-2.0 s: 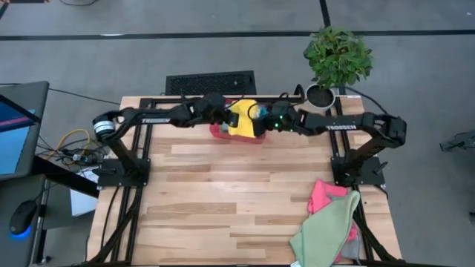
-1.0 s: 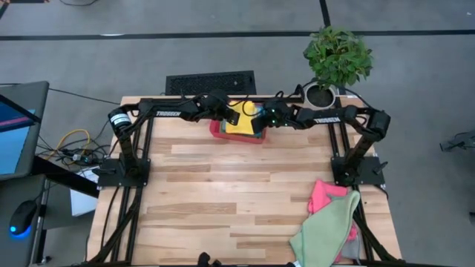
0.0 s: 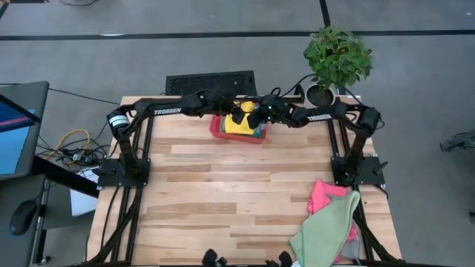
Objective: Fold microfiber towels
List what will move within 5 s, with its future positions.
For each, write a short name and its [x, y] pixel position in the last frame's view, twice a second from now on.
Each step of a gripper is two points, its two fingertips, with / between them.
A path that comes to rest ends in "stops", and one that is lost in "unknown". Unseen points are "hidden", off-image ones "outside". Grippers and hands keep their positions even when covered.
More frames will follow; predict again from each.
light green towel: [325, 233] [325, 233] [325, 233] [325, 233] [325, 233] [325, 233] [324, 233] [322, 232] [303, 228] [299, 227] [296, 226]
robot's left gripper: [234, 105]/[242, 111] [229, 104]/[234, 107] [226, 108]/[231, 111] [229, 97]/[236, 102] [212, 120]/[220, 130] [224, 178]/[229, 191] [228, 200]/[232, 213] [232, 203]/[236, 216] [246, 201]/[249, 214] [259, 202]/[262, 211] [266, 207]/[268, 214]
robot's right gripper: [250, 113]/[254, 111] [251, 115]/[254, 113] [251, 116]/[254, 113] [261, 107]/[265, 104] [306, 158]/[310, 152] [326, 207]/[328, 198] [324, 216]/[327, 204] [317, 211]/[317, 210] [289, 195]/[289, 195] [284, 190]/[285, 189] [281, 186]/[281, 185]

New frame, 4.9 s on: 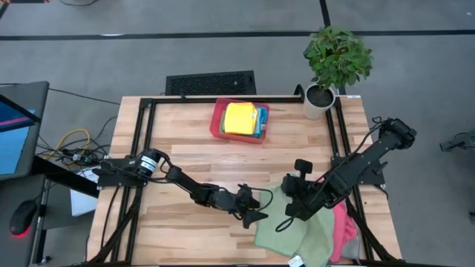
light green towel: [297, 226] [294, 226] [284, 225] [269, 221] [260, 218] [258, 217] [258, 217] [258, 214] [259, 211] [262, 174] [255, 162]
robot's left gripper: [265, 207]/[268, 216] [266, 220]/[266, 220] [248, 224]/[248, 224] [229, 206]/[229, 206] [219, 204]/[219, 204] [219, 202]/[219, 202] [219, 201]/[219, 201] [220, 200]/[220, 200] [222, 194]/[222, 194] [222, 163]/[222, 163] [209, 155]/[209, 155]
robot's right gripper: [282, 186]/[282, 185] [286, 186]/[287, 183] [303, 201]/[308, 192] [311, 208]/[319, 202] [302, 213]/[310, 208] [297, 216]/[305, 211] [295, 214]/[303, 209] [294, 216]/[300, 213] [298, 205]/[298, 205] [303, 166]/[303, 166] [297, 162]/[297, 162]

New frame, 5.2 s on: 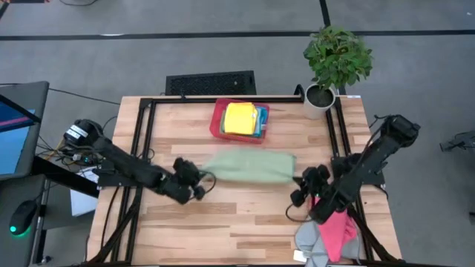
light green towel: [249, 166] [247, 179] [245, 189] [245, 189] [245, 188] [246, 183] [246, 177] [243, 151] [244, 185] [246, 195] [246, 198]
robot's left gripper: [206, 173]/[206, 173] [203, 204]/[203, 204] [205, 208]/[206, 214] [205, 204]/[209, 213] [206, 204]/[209, 207] [210, 215]/[210, 215] [205, 182]/[205, 182] [198, 162]/[198, 162] [201, 202]/[201, 202] [204, 221]/[205, 224] [201, 214]/[204, 220]
robot's right gripper: [293, 178]/[293, 178] [288, 201]/[288, 201] [290, 208]/[295, 202] [284, 205]/[289, 200] [287, 203]/[288, 202] [293, 193]/[293, 193] [295, 163]/[295, 163] [293, 141]/[293, 141] [288, 185]/[289, 184] [293, 216]/[295, 211] [293, 196]/[297, 188]

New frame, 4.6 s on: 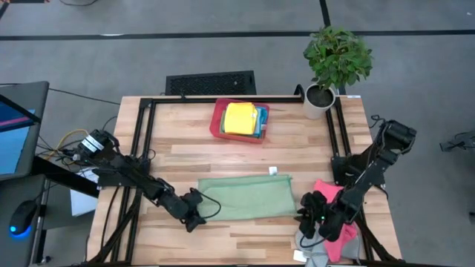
robot's left gripper: [203, 220]/[205, 225] [200, 213]/[203, 220] [194, 212]/[196, 220] [192, 210]/[194, 218] stops
robot's right gripper: [294, 218]/[297, 212] [293, 191]/[297, 183] [292, 185]/[293, 176] [291, 186]/[292, 177] [291, 182]/[291, 177] [290, 183]/[291, 174] [291, 178]/[291, 177] [290, 171]/[290, 171] [290, 180]/[290, 173] [290, 181]/[290, 176] [287, 178]/[287, 178]

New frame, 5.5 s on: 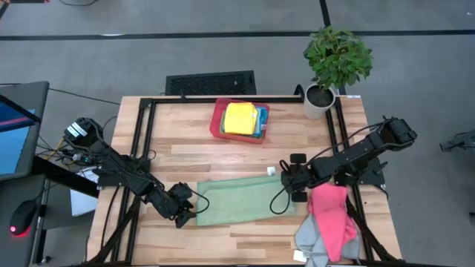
robot's left gripper: [193, 208]/[196, 216] [193, 208]/[196, 216] [194, 207]/[196, 215] [194, 207]/[197, 215] [193, 197]/[196, 205] [201, 186]/[202, 197] [207, 182]/[206, 196] [211, 185]/[210, 198] [210, 189]/[209, 202] [210, 182]/[210, 196] [212, 189]/[209, 202]
robot's right gripper: [290, 183]/[289, 174] [290, 181]/[290, 176] [288, 176]/[288, 176] [285, 166]/[285, 166] [285, 169]/[285, 169] stops

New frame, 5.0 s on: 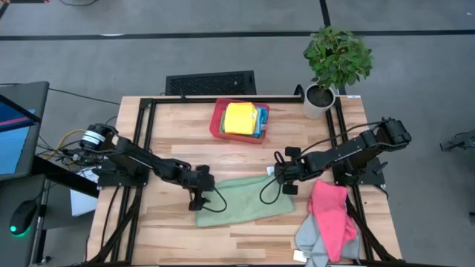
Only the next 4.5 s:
robot's left gripper: [212, 189]/[209, 202] [212, 185]/[211, 199] [213, 187]/[212, 200] [213, 191]/[212, 194] [209, 189]/[209, 189] [208, 184]/[208, 184] [211, 184]/[211, 185] [210, 182]/[211, 189] [209, 180]/[212, 192] [226, 202]/[228, 215]
robot's right gripper: [282, 171]/[283, 170] [282, 171]/[282, 170] [282, 171]/[282, 170] [282, 171]/[282, 170] [282, 171]/[282, 170] [284, 169]/[284, 169] [292, 172]/[292, 171] [291, 173]/[291, 170] [280, 177]/[281, 172] [268, 200]/[269, 194]

